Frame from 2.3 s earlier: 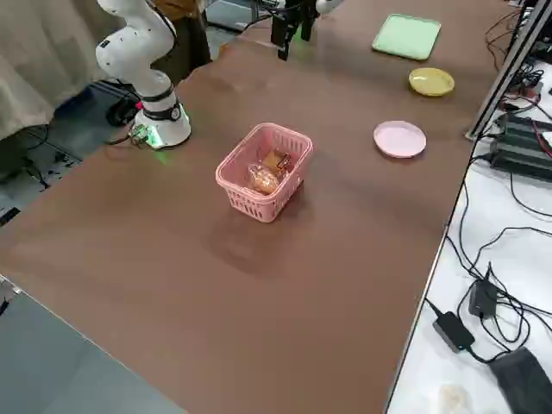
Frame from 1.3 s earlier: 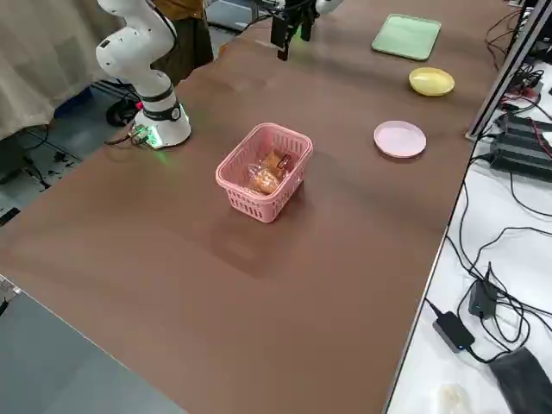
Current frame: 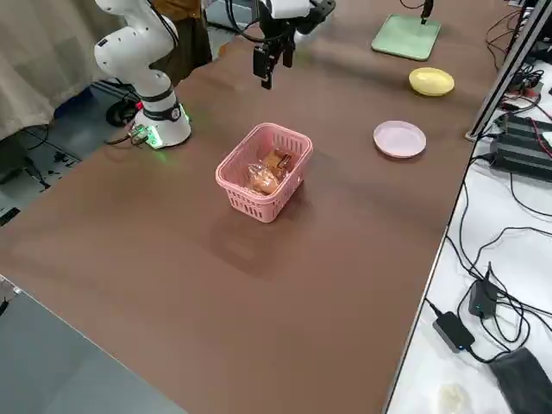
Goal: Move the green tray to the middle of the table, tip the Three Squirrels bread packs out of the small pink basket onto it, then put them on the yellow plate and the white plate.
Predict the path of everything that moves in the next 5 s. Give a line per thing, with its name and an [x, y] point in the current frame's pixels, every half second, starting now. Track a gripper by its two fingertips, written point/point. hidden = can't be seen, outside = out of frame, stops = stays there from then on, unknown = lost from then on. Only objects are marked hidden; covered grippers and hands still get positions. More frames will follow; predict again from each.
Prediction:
robot's right gripper: [268, 86]/[287, 67] [269, 86]/[288, 67] [272, 86]/[291, 66] [279, 85]/[297, 65] [281, 84]/[299, 64] [282, 79]/[299, 60] [276, 70]/[294, 50] [276, 69]/[294, 50] [280, 70]/[297, 50] stops

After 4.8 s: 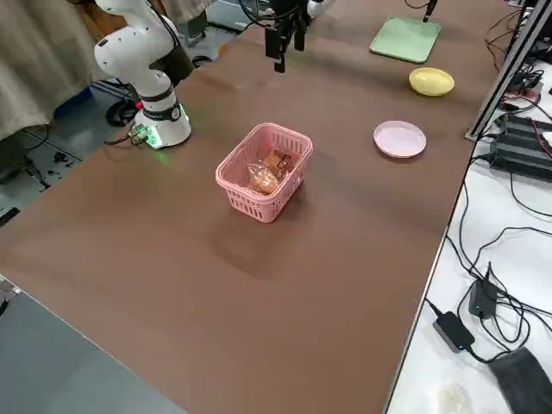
green tray: [405, 39] [406, 39] [406, 39] [406, 39] [389, 45] [372, 51] [355, 58] [345, 70] [335, 81] [331, 86] [331, 86]
robot's left gripper: [425, 21]/[425, 20] [423, 22]/[424, 21] [423, 23]/[423, 22] [423, 23]/[423, 23] [414, 23]/[414, 22] [399, 26]/[400, 26] [385, 43]/[386, 43] [370, 56]/[370, 55] [363, 66]/[363, 66] [367, 69]/[372, 64] [423, 15]/[424, 7]
robot's right gripper: [281, 70]/[299, 51] [281, 70]/[299, 51] [281, 71]/[299, 52] [281, 71]/[299, 52] [281, 71]/[299, 52] [281, 72]/[299, 52] [281, 72]/[299, 52] [281, 72]/[299, 52] [282, 79]/[298, 60] [282, 106]/[295, 87] [279, 123]/[290, 106]

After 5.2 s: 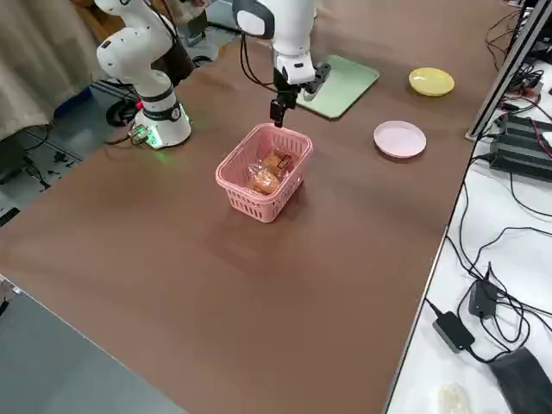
pink basket: [265, 172] [265, 172] [265, 172] [265, 172] [265, 172] [274, 159] [285, 144] [298, 125] [318, 92] [338, 59] [345, 46]
wrapped bread pack: [263, 179] [263, 179] [263, 179] [263, 179] [263, 179] [273, 169] [285, 157] [298, 141] [318, 110] [338, 79] [344, 68]
wrapped bread pack: [277, 161] [277, 161] [277, 161] [277, 161] [277, 161] [286, 148] [298, 131] [312, 112] [332, 79] [351, 46] [357, 34]
wrapped bread pack: hidden hidden hidden hidden hidden hidden hidden [307, 127] [326, 95] [345, 63] [351, 51]
robot's right gripper: [280, 125]/[291, 109] [286, 133]/[297, 117] [282, 142]/[292, 128] [282, 143]/[287, 136] [282, 146]/[285, 142] [283, 145]/[284, 144] [287, 134]/[287, 133] [310, 92]/[311, 91] [330, 47]/[331, 46] [348, 23]/[349, 21] [355, 16]/[356, 14]

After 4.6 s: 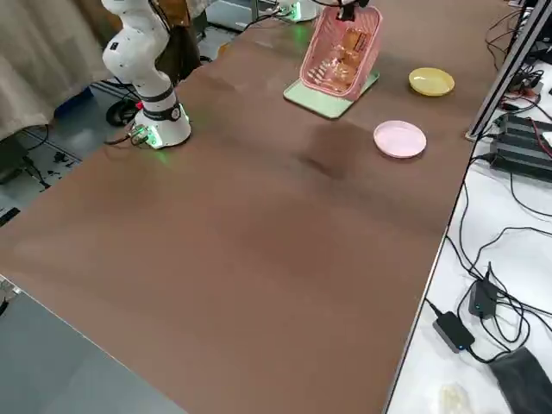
pink basket: [342, 53] [345, 44] [347, 38] [346, 37] [349, 36] [354, 35] [357, 39] [360, 44] [357, 45] [354, 46] [350, 48]
wrapped bread pack: [342, 73] [345, 66] [345, 62] [344, 60] [345, 59] [348, 59] [345, 69] [341, 80] [338, 81] [334, 84] [328, 88]
wrapped bread pack: [355, 40] [358, 33] [358, 28] [356, 28] [358, 28] [361, 28] [364, 33] [366, 39] [362, 40] [358, 41] [354, 44]
wrapped bread pack: [349, 57] [351, 50] [352, 46] [351, 46] [352, 46] [355, 46] [357, 52] [358, 60] [355, 61] [351, 63] [348, 67]
robot's right gripper: [351, 20]/[352, 18] [355, 15]/[355, 13] [355, 5]/[355, 3] [355, 4]/[356, 2] outside outside outside [358, 5]/[359, 3] [352, 8]/[352, 6] [350, 12]/[350, 10] [346, 15]/[346, 13]

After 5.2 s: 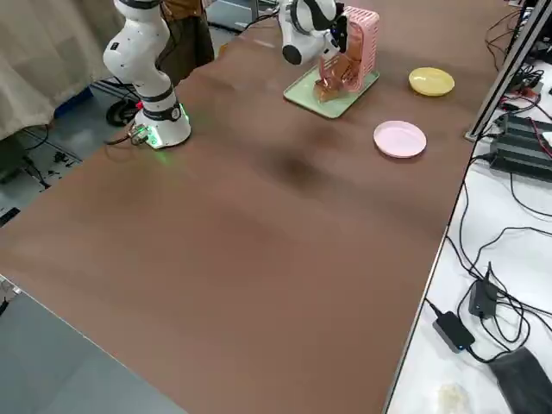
pink basket: [348, 49] [348, 48] [348, 47] [349, 44] [354, 37] [359, 34] [364, 31] [370, 26] [375, 21] [382, 19] [388, 18]
wrapped bread pack: [353, 45] [352, 45] [349, 44] [347, 42] [348, 37] [354, 46] [360, 55] [360, 59] [359, 63] [361, 67] [366, 72]
wrapped bread pack: [347, 68] [345, 70] [345, 72] [344, 74] [343, 76] [344, 79] [344, 82] stops
robot's right gripper: [344, 14]/[344, 12] [342, 14]/[342, 12] [339, 13]/[338, 11] [336, 15]/[335, 13] [337, 7]/[336, 5] [340, 4]/[339, 2] [346, 4]/[345, 3] outside outside outside outside

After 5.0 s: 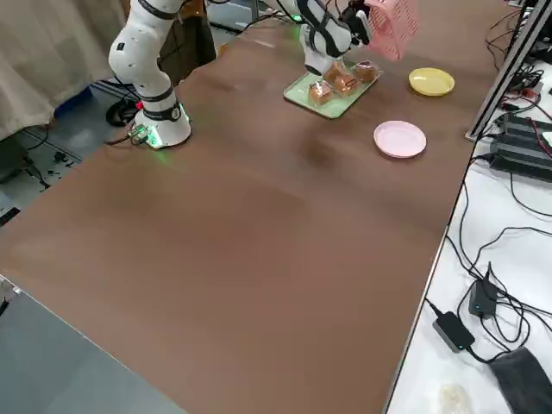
pink basket: [388, 18] [387, 22] [386, 25] [379, 45] [372, 69] [343, 91] [309, 113] [284, 130] [275, 140] [265, 151] [260, 157]
robot's left gripper: outside outside outside [387, 24]/[398, 17] [380, 30]/[390, 22] [351, 39]/[358, 29] [334, 60]/[335, 49] [333, 67]/[332, 55] [336, 73]/[335, 62] [339, 72]/[337, 61] [329, 76]/[327, 63]
robot's right gripper: outside outside outside outside [372, 27]/[373, 25] [350, 55]/[351, 53] [316, 77]/[317, 76] [293, 108]/[294, 106] [287, 122]/[288, 121] [281, 126]/[282, 125] [278, 131]/[284, 125]

